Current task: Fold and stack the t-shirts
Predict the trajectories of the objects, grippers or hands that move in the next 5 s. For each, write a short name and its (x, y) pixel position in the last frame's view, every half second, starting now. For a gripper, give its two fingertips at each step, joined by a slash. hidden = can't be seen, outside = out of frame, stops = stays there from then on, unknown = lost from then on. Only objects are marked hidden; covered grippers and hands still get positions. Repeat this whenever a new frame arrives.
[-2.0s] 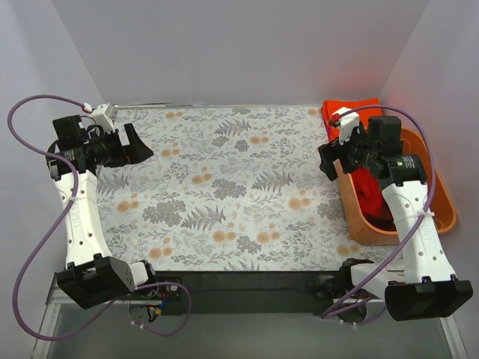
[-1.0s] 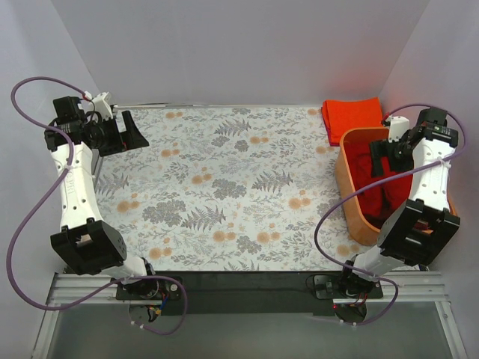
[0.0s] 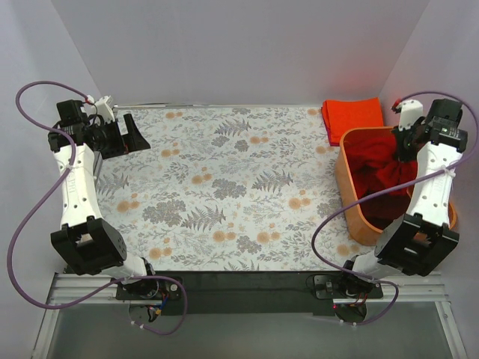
red t-shirt: (380, 171) (378, 128) (372, 104) (300, 99) (228, 142) (225, 203) (225, 202) (230, 197) (227, 190) (227, 190) (228, 184)
robot's left gripper: (128, 152)/(150, 145) (129, 150)/(150, 142) (130, 154)/(151, 145) (132, 149)/(152, 139) (132, 145)/(151, 134) (145, 166)/(165, 166) (178, 223)/(192, 235) (175, 229)/(178, 231) (167, 191)/(168, 192) (169, 199)/(170, 200) (166, 205)/(168, 206)
robot's right gripper: (398, 156)/(398, 156) (409, 90)/(409, 90) (405, 84)/(405, 84) (362, 19)/(362, 19) (276, 34)/(276, 34) (270, 180)/(282, 166) (287, 213)/(297, 200) (295, 207)/(295, 207) (305, 166)/(305, 166) (282, 203)/(293, 193) (299, 194)/(299, 194)

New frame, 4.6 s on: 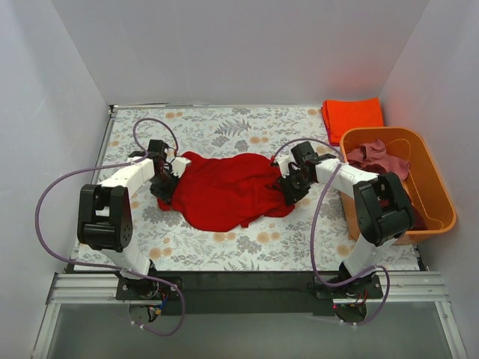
red t-shirt: (227, 190) (228, 184) (230, 177) (231, 173) (231, 173) (237, 173) (241, 175) (242, 180) (243, 186) stops
robot's left gripper: (169, 203)/(170, 204) (167, 193)/(168, 194) (178, 187)/(179, 187) (178, 186)/(180, 186) (178, 188)/(180, 188) (178, 189)/(179, 189) (171, 200)/(179, 204) (163, 194)/(173, 198) (162, 214)/(173, 217) (176, 203)/(187, 206) (167, 199)/(169, 199)
robot's right gripper: (286, 204)/(290, 201) (303, 159)/(303, 159) (287, 160)/(296, 149) (275, 193)/(281, 186) (266, 206)/(270, 199) (276, 199)/(276, 199) (314, 202)/(314, 202) (329, 210)/(329, 210) (326, 212)/(326, 212) (323, 208)/(323, 208) (321, 210)/(321, 210)

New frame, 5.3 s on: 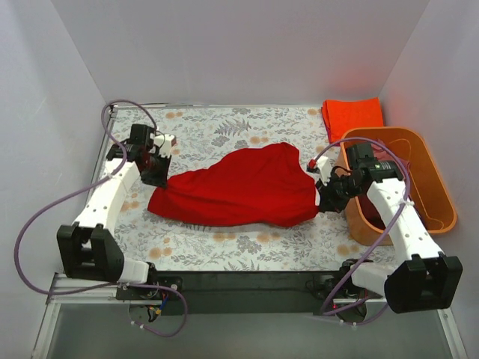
red t-shirt: (245, 190) (249, 186) (250, 187) (250, 187) (246, 183) (238, 174) (224, 154) (216, 149) (221, 118) (228, 69) (227, 101)
robot's left gripper: (166, 187)/(167, 188) (185, 181)/(196, 183) (162, 204)/(174, 206) (159, 202)/(170, 205) (165, 204)/(173, 207) (156, 185)/(158, 186) (118, 120)/(120, 120) (74, 83)/(77, 82) (114, 75)/(116, 75) (97, 25)/(99, 24) (142, 143)/(144, 142)
robot's right gripper: (320, 209)/(320, 209) (324, 199)/(324, 199) (324, 206)/(324, 206) (324, 208)/(324, 208) (323, 208)/(323, 208) (320, 189)/(320, 189) (321, 127)/(321, 127) (355, 86)/(355, 86) (328, 63)/(328, 63) (353, 7)/(353, 7) (297, 135)/(297, 135)

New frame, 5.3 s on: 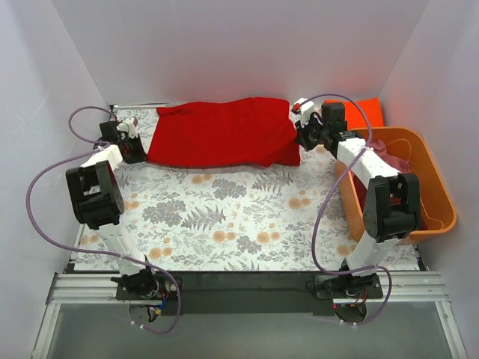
red t-shirt: (226, 135) (222, 132) (224, 137) (222, 144) (230, 136) (215, 125) (213, 119) (218, 70) (219, 161) (222, 173) (221, 177)
robot's left gripper: (146, 158)/(147, 158) (130, 152)/(132, 152) (137, 171)/(138, 172) (135, 174)/(137, 174) (127, 129)/(128, 129) (79, 91)/(82, 91) (107, 60)/(109, 60) (87, 24)/(89, 24) (149, 185)/(150, 186) (150, 214)/(152, 215) (140, 199)/(153, 209)
robot's right gripper: (297, 140)/(297, 140) (305, 143)/(305, 143) (307, 144)/(307, 144) (292, 200)/(292, 200) (320, 101)/(320, 101) (362, 82)/(362, 82) (323, 47)/(323, 47) outside (299, 177)/(299, 177) (304, 211)/(304, 211) (296, 209)/(297, 198)

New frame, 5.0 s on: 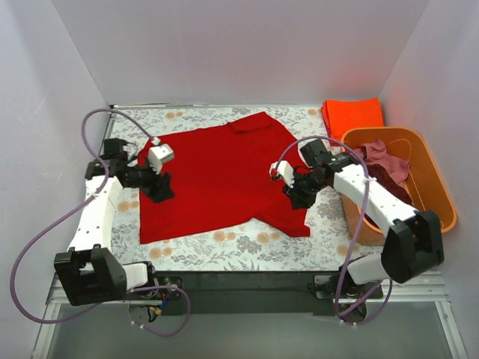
robot's left gripper: (168, 184)/(176, 195) (222, 191)/(226, 200) (207, 189)/(216, 197) (206, 190)/(214, 198) (204, 192)/(213, 199) (205, 192)/(215, 199) (210, 190)/(219, 198) (251, 188)/(254, 198) (271, 188)/(272, 199) (273, 193)/(273, 202) (273, 194)/(273, 200)
robot's right gripper: (292, 208)/(293, 205) (290, 230)/(291, 225) (288, 237)/(289, 231) (289, 224)/(289, 224) (285, 185)/(285, 185) (278, 179)/(279, 176) (270, 202)/(272, 197) (296, 185)/(300, 181) (302, 187)/(306, 182) (297, 189)/(300, 185) (297, 189)/(297, 189)

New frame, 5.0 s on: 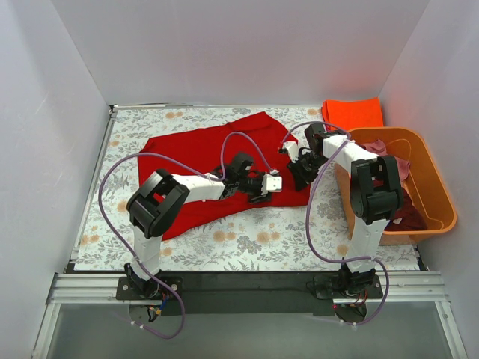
robot's left gripper: (273, 193)/(273, 201) (274, 194)/(274, 195) (268, 203)/(268, 205) (251, 231)/(249, 238) (188, 205)/(192, 209) (175, 234)/(179, 236) (157, 223)/(161, 225) (212, 204)/(215, 212) (253, 231)/(254, 238) (250, 232)/(251, 237) (224, 224)/(227, 232)
robot's right gripper: (297, 190)/(298, 189) (298, 188)/(298, 188) (305, 193)/(305, 193) (311, 230)/(312, 223) (295, 206)/(296, 204) (305, 221)/(305, 220) (309, 216)/(310, 214) (285, 209)/(286, 206) (288, 220)/(289, 219) (288, 220)/(289, 219) (296, 233)/(297, 231)

